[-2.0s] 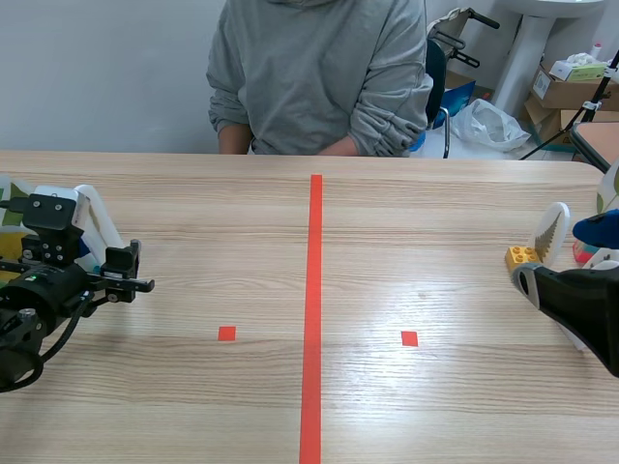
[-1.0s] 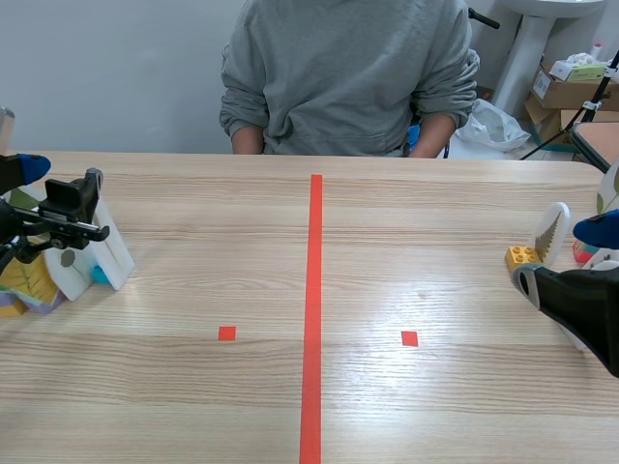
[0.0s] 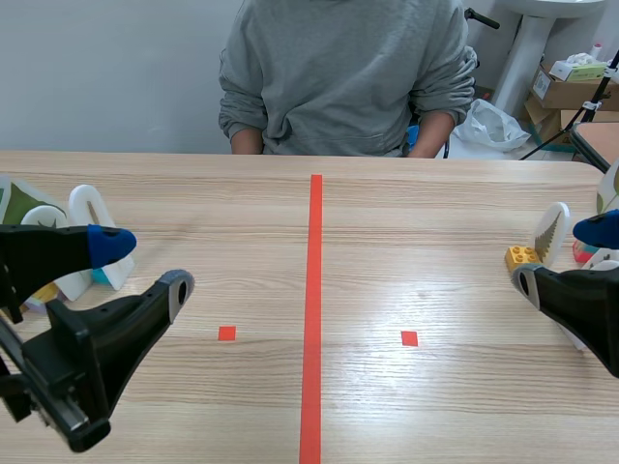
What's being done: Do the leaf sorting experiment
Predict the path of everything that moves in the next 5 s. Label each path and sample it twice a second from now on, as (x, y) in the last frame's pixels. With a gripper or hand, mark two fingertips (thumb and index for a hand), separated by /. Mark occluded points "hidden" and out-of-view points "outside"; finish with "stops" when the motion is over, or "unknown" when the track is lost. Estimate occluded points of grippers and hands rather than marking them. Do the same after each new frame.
dark green oval leaf cutout on yellow-green block: hidden hidden (261, 87) (282, 152) (304, 218) (316, 257) stops
hand on the left: outside outside (275, 95)/(280, 106) (297, 117)/(292, 128) (319, 140)/(303, 149) (323, 154)/(306, 162) (310, 156)/(300, 162) (311, 156)/(301, 162) (306, 147)/(300, 155) (286, 148)/(279, 155) (283, 153)/(274, 160)
robot's left gripper: (136, 240)/(182, 269) (139, 274)/(185, 305) (115, 259)/(164, 291) (115, 259)/(164, 291) (115, 259)/(164, 291) (115, 255)/(164, 287) (114, 255)/(164, 287) (115, 256)/(163, 288) (155, 256)/(193, 286) (206, 262)/(237, 288) (268, 261)/(298, 282)

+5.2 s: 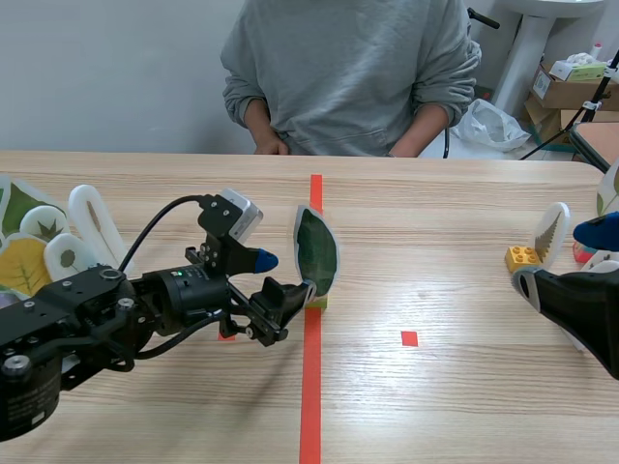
dark green oval leaf cutout on yellow-green block: (316, 257) (316, 257) (317, 261) (317, 267) (274, 257) (173, 239) (80, 248) (53, 273) stops
tall white narrow-leaf card with blue block: (101, 238) (101, 238) (101, 238) (101, 238) (101, 238) (99, 237) (90, 236) (85, 242) stops
hand on the left: (287, 154)/(279, 161) (289, 154)/(280, 161) (275, 154)/(264, 162) outside outside outside outside outside outside outside outside
hand on the right: outside outside (340, 145)/(333, 155) (264, 125)/(255, 135) (234, 126)/(227, 135) (246, 133)/(237, 139) outside outside outside outside outside
robot's left gripper: (278, 263)/(309, 283) (307, 262)/(340, 281) (319, 263)/(340, 275) (329, 266)/(329, 266) (297, 235)/(297, 235) (176, 235)/(176, 235) (79, 249)/(79, 249) (55, 269)/(55, 269) (46, 267)/(60, 266) (31, 261)/(77, 260) outside/(41, 181)

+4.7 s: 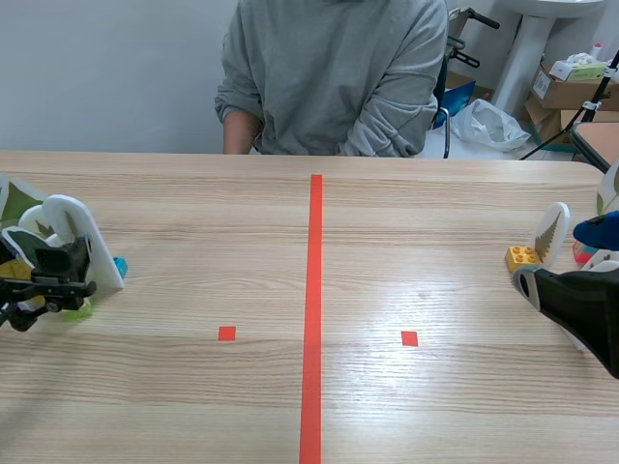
green compound leaf cutout on pink-purple block: hidden hidden hidden hidden hidden (280, 75) (311, 209) (309, 223) stops
hand on the left: outside outside outside outside outside (311, 117)/(292, 137) (334, 256)/(302, 263) (333, 268)/(294, 272) (338, 262)/(282, 265) outside outside
robot's left gripper: (35, 235)/(82, 236) outside/(45, 159) (62, 156)/(112, 178) (91, 208)/(135, 237) (122, 243)/(167, 279) (118, 259)/(163, 294) stops

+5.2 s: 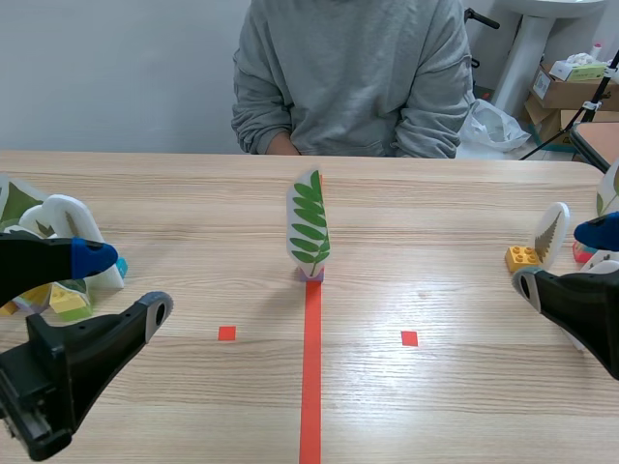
green compound leaf cutout on pink-purple block: (309, 225) (309, 225) (309, 225) (309, 225) (309, 225) (309, 225) (309, 226) (309, 228) (320, 218) (389, 180) (480, 199)
robot's right gripper: (511, 270)/(570, 229) (507, 245)/(557, 210) (443, 222)/(482, 187) (365, 219)/(399, 182) (299, 237)/(333, 201) (289, 240)/(321, 211) (289, 224)/(306, 209) (297, 217)/(298, 216) (303, 209)/(304, 209) (379, 158)/(380, 158) (508, 177)/(509, 177)

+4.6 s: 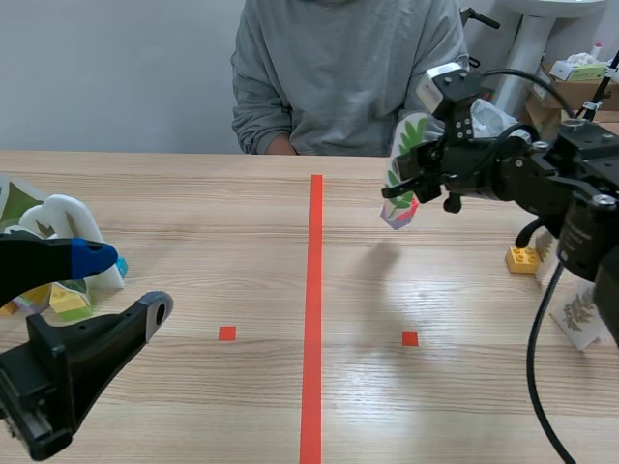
green compound leaf cutout on pink-purple block: (405, 171) (499, 207) (521, 223) (523, 230) stops
green fern cutout on pale blue block: hidden hidden hidden hidden hidden hidden hidden hidden hidden (289, 138) (299, 163)
hand on the left: outside outside outside outside outside outside outside outside outside (312, 132)/(298, 151) (322, 193)/(293, 204)
robot's right gripper: (403, 155)/(404, 155) (516, 186)/(516, 186) (524, 212)/(526, 212) (506, 195)/(545, 193) (494, 181)/(551, 169) (484, 173)/(540, 144) (506, 238)/(556, 211) (505, 279)/(553, 250) (505, 266)/(553, 239) (505, 264)/(553, 237) (505, 259)/(553, 233)

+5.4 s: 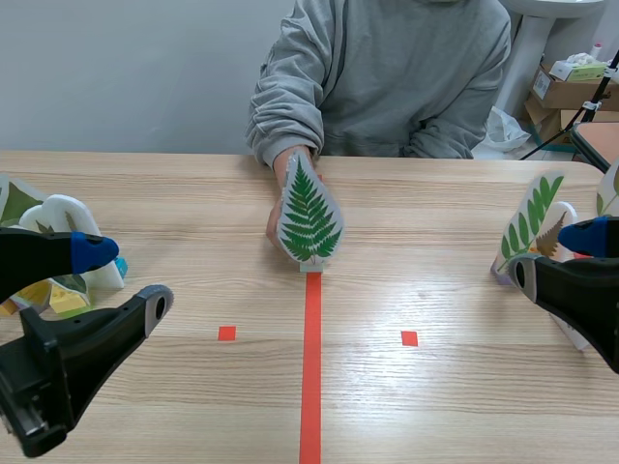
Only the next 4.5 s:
hand on the left: (331, 251)/(293, 255) (334, 256)/(292, 257) (338, 260)/(290, 259) (342, 189)/(315, 194) outside outside outside outside outside outside
robot's right gripper: (505, 259)/(553, 233) (505, 259)/(553, 233) (505, 259)/(553, 233) (505, 259)/(553, 233) (505, 259)/(553, 233) (506, 262)/(554, 234) (486, 235)/(532, 199) (445, 206)/(483, 182) (365, 196)/(399, 170) (305, 211)/(342, 188)

